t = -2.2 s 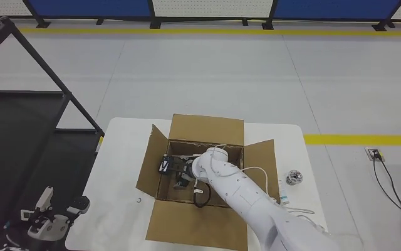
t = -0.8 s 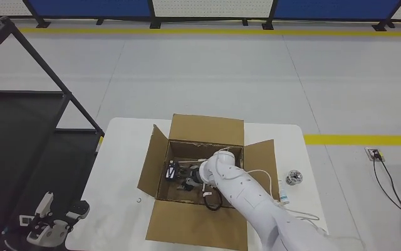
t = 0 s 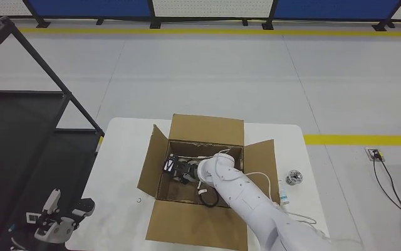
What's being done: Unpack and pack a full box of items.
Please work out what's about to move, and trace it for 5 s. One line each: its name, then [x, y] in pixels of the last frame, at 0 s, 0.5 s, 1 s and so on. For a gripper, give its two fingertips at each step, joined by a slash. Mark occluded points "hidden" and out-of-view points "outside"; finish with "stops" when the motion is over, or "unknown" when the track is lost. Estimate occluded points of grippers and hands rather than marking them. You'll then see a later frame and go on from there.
open cardboard box: [202, 176] [202, 176] [202, 176] [202, 176] [202, 176] [203, 176] [203, 180] [204, 184] [205, 187] stops
robot's left gripper: [90, 200]/[54, 190] [100, 200]/[68, 189] [115, 202]/[102, 205] [119, 191]/[133, 206] [125, 185]/[152, 201] [142, 180]/[150, 184] [145, 183]/[145, 183] [145, 188]/[145, 188] [145, 192]/[145, 192] [145, 192]/[145, 192] [133, 190]/[155, 204]
robot's right gripper: [174, 182]/[181, 162] [175, 184]/[184, 158] [178, 182]/[188, 152] [181, 183]/[191, 152] [181, 183]/[192, 152] [181, 186]/[192, 155] [180, 188]/[190, 157] [176, 195]/[184, 163] [174, 198]/[183, 165] [186, 195]/[191, 162] [199, 198]/[200, 165]

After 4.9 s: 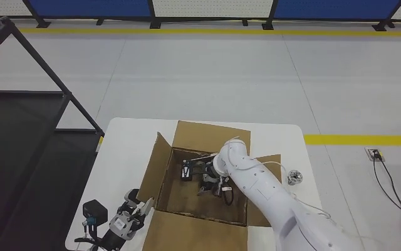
robot's left gripper: [137, 189]/[154, 199] [120, 192]/[147, 212] [120, 192]/[145, 213] [112, 193]/[135, 214] [109, 195]/[130, 219] [105, 196]/[124, 221] [102, 195]/[120, 219] stops
robot's right gripper: [199, 197]/[200, 165] [201, 197]/[201, 164] [202, 196]/[201, 163] [198, 197]/[198, 162] [205, 200]/[208, 163] [221, 204]/[226, 169] [222, 205]/[228, 172] [217, 196]/[220, 179] [215, 193]/[218, 178] [204, 192]/[206, 177] [199, 195]/[200, 178]

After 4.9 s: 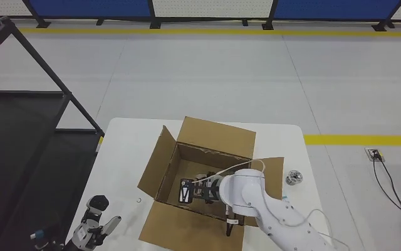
open cardboard box: [206, 184] [206, 184] [206, 184] [206, 184] [206, 184] [204, 183] [195, 182] [187, 180] stops
metal cylinder: [200, 183] [202, 179] [240, 175] [290, 190] [293, 199] hidden hidden hidden hidden [269, 206] [269, 207]
robot's left gripper: [100, 195]/[119, 220] [98, 196]/[115, 221] [105, 197]/[123, 224] [109, 194]/[127, 221] [109, 193]/[128, 219] [102, 195]/[122, 221] [98, 198]/[117, 223] [95, 202]/[114, 229] [102, 203]/[121, 231] [111, 201]/[130, 231] [109, 201]/[128, 230]
robot's right gripper: [199, 195]/[200, 178] [192, 193]/[194, 175] [232, 181]/[244, 163] [301, 202]/[320, 189] [274, 201]/[284, 187] [253, 189]/[261, 176] [241, 184]/[248, 170] [230, 180]/[236, 166] [259, 196]/[266, 181] [264, 211]/[270, 197] [266, 213]/[271, 199]

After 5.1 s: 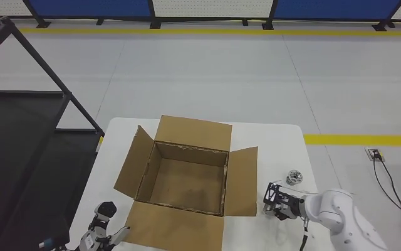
metal cylinder: [269, 207] [268, 206] [266, 206] [265, 206] [264, 204] [261, 202] [260, 200] [262, 200] [272, 199] [284, 197] [296, 195]
robot's right gripper: [266, 214]/[271, 199] [266, 214]/[270, 200] [264, 213]/[268, 199] [262, 217]/[269, 195] [260, 219]/[269, 193] [255, 214]/[264, 190] [254, 208]/[259, 194] [257, 209]/[262, 194] [273, 204]/[280, 190] [295, 205]/[305, 193] [292, 199]/[302, 190]

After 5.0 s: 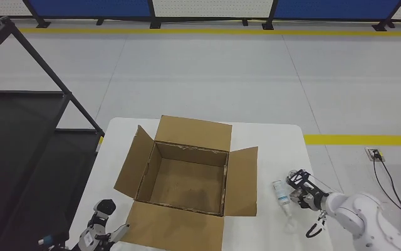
white glue bottle: [283, 197] [283, 197] [283, 197] [279, 198] [273, 199] [266, 200] [261, 201] hidden hidden hidden [229, 210]
robot's left gripper: [108, 199]/[128, 228] [108, 199]/[128, 229] [107, 199]/[128, 228] [107, 199]/[128, 229] [107, 200]/[128, 230] [107, 201]/[128, 232] [101, 200]/[122, 230] [78, 196]/[91, 222] [69, 196]/[73, 223] [75, 192]/[80, 216] [76, 193]/[81, 216]
robot's right gripper: [292, 199]/[302, 190] [290, 199]/[301, 189] [289, 199]/[301, 188] [288, 202]/[304, 188] [287, 202]/[308, 184] [286, 198]/[307, 181] [282, 198]/[308, 173] [267, 202]/[285, 165] [262, 205]/[279, 164] [260, 189]/[269, 158] [258, 195]/[256, 169]

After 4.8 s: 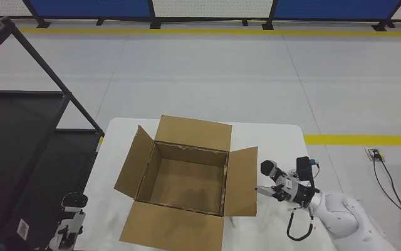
open cardboard box: [185, 179] [185, 179] [185, 179] [185, 179] [185, 179] [182, 178] [180, 177] [174, 175] stops
robot's left gripper: [76, 192]/[81, 216] [81, 192]/[86, 215] [87, 192]/[93, 216] [83, 194]/[89, 218] [85, 193]/[91, 218] [85, 193]/[91, 218] [85, 193]/[91, 218] [85, 193]/[91, 218] [85, 193]/[91, 218] [88, 194]/[97, 214] [89, 196]/[99, 213]
robot's right gripper: [257, 191]/[263, 163] [265, 198]/[254, 178] [262, 206]/[258, 186] [249, 225]/[247, 200] [247, 216]/[249, 194] [236, 194]/[246, 179] [223, 190]/[236, 174] [215, 186]/[229, 169] [216, 183]/[233, 165] [236, 226]/[250, 193] [230, 228]/[248, 194]

